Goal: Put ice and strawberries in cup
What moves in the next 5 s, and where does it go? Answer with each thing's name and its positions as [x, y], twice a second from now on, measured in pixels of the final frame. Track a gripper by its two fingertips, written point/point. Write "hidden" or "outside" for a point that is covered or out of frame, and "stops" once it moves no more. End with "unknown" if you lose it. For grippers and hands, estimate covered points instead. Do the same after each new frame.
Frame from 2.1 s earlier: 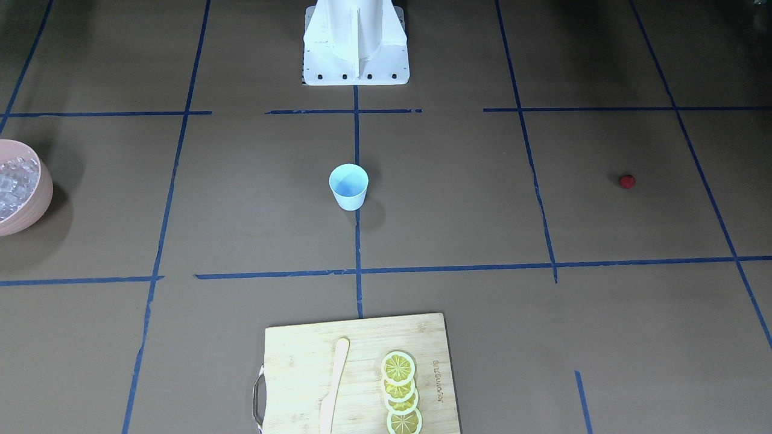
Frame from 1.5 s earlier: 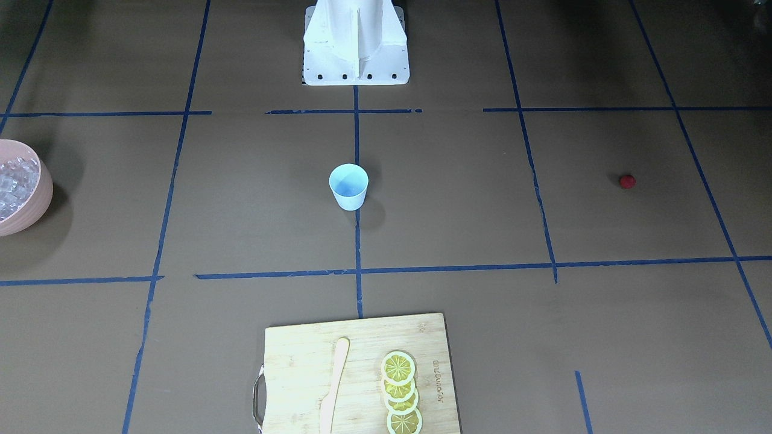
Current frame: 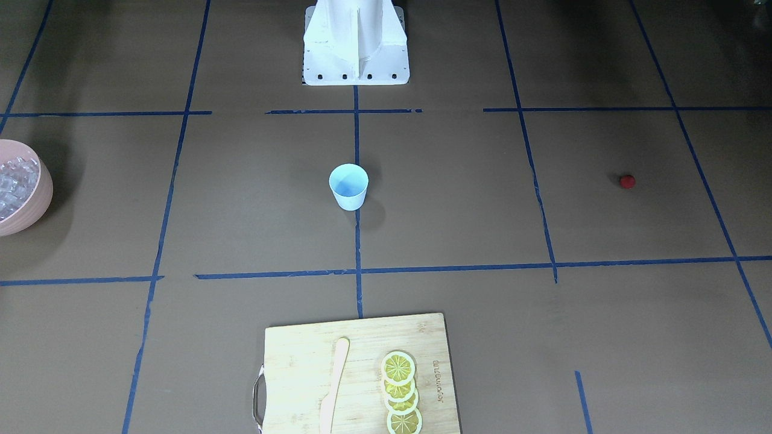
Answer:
clear ice cube: [12, 189] [12, 189] [12, 189] [12, 189] [12, 189] [12, 189] [12, 189] [12, 189] [12, 189] [12, 189] [51, 183]
robot's right gripper: outside outside [19, 149]/outside [20, 158]/outside [27, 169]/outside [29, 176]/outside [30, 185]/outside [28, 187]/outside [27, 188]/outside [20, 187]/[5, 182] [22, 184]/[13, 181]

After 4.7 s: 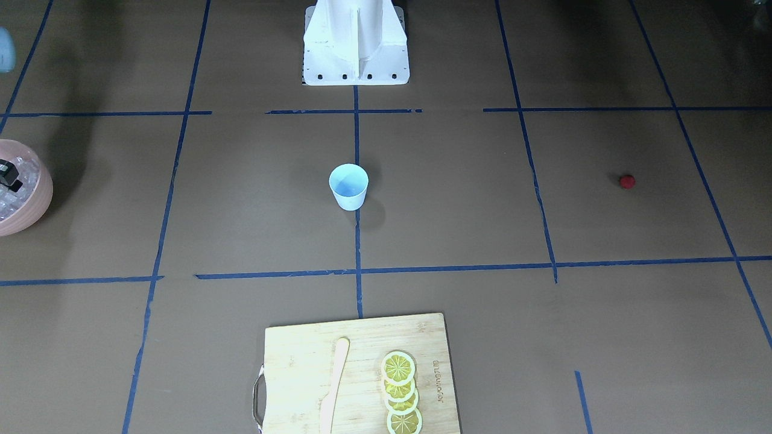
clear ice cube: [12, 189] [89, 176] [166, 163] [240, 154] [301, 160] [347, 166] [345, 171] [345, 175] [346, 183] [347, 189] [347, 189]
robot's right gripper: [19, 186]/[9, 183] [30, 176]/[20, 173] [98, 164]/[89, 162] [275, 154]/[266, 152] [351, 160]/[341, 157] [355, 171]/[346, 168] [354, 175]/[342, 170] [358, 177]/[337, 169] [356, 178]/[335, 170] [308, 170]/[272, 156] [194, 161]/[151, 153]

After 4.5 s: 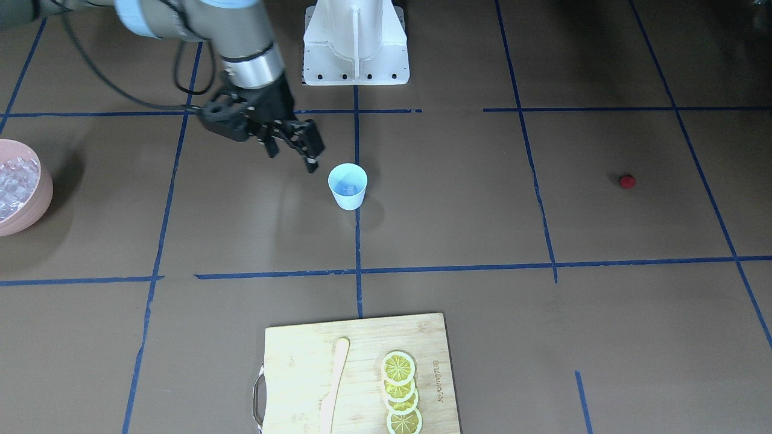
robot's right gripper: [314, 171]/[278, 157] [203, 162]/[161, 152] [68, 157]/[14, 159] outside outside outside [1, 163]/outside [1, 172]/outside [0, 179]/outside outside outside

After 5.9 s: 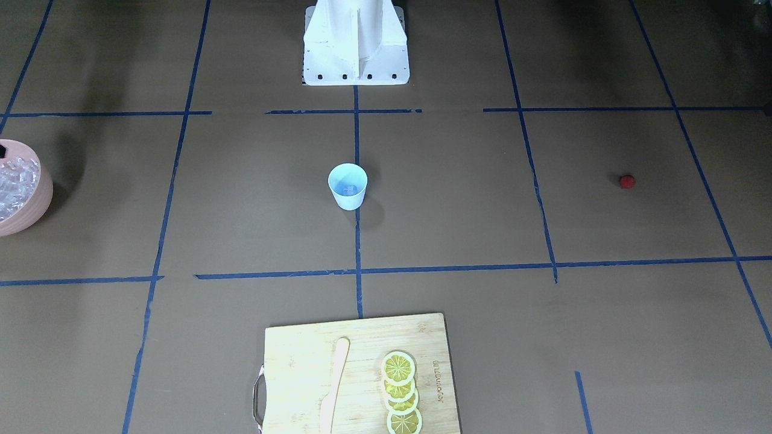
clear ice cube: hidden hidden hidden [333, 177] [338, 182] [343, 187] stops
robot's right gripper: [5, 154]/outside [156, 148]/[145, 149] [292, 156]/[282, 156] [346, 182]/[336, 180] [354, 181]/[344, 179] [360, 184]/[337, 179] [349, 181]/[318, 175] [247, 174]/[207, 167] [115, 173]/[69, 174] [33, 183]/outside [14, 193]/outside

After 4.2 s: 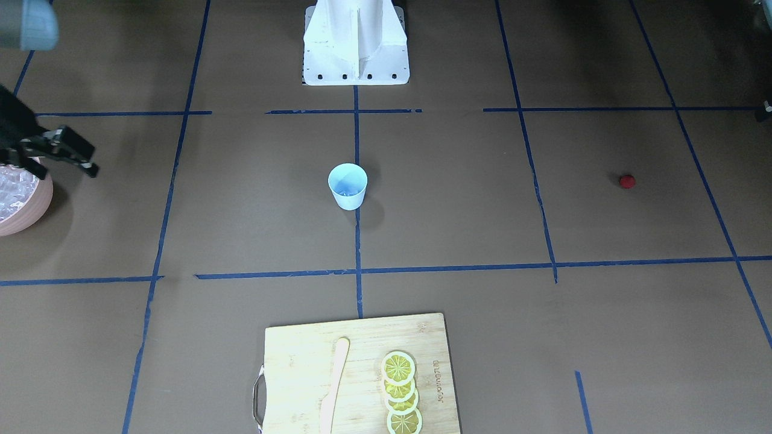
robot's right gripper: [75, 175]/[27, 177] [21, 188]/outside [12, 194]/outside [8, 194]/outside [5, 195]/outside [4, 197]/outside [2, 197]/outside [0, 197]/outside outside outside outside

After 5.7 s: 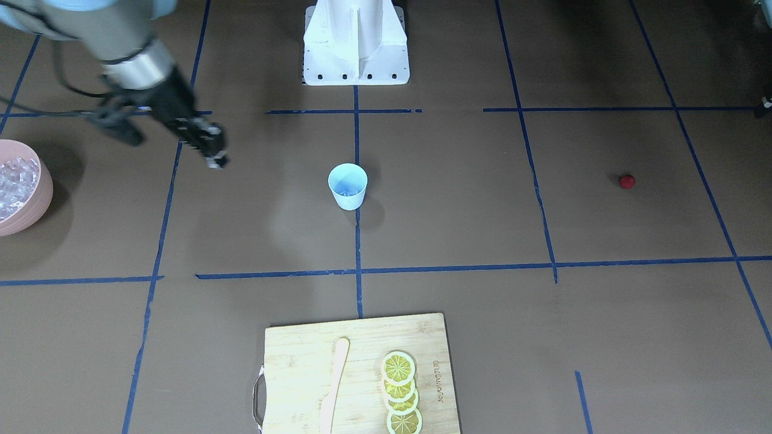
clear ice cube: [215, 162] [282, 165] [346, 168] [349, 180] [351, 187] stops
robot's left gripper: outside/[755, 119] outside/[755, 120] outside/[755, 120] outside/[755, 120] outside/[755, 119] outside/[755, 121] [770, 136]/[729, 132] [713, 153]/[673, 151] [669, 167]/[631, 168] [655, 186]/[617, 186] [649, 186]/[611, 186]
robot's right gripper: [232, 165]/[224, 161] [327, 159]/[319, 155] [350, 172]/[342, 168] [352, 177]/[343, 172] [357, 179]/[337, 169] [328, 172]/[302, 159] [209, 151]/[171, 138] [93, 143]/[47, 135] [70, 140]/[23, 133] stops

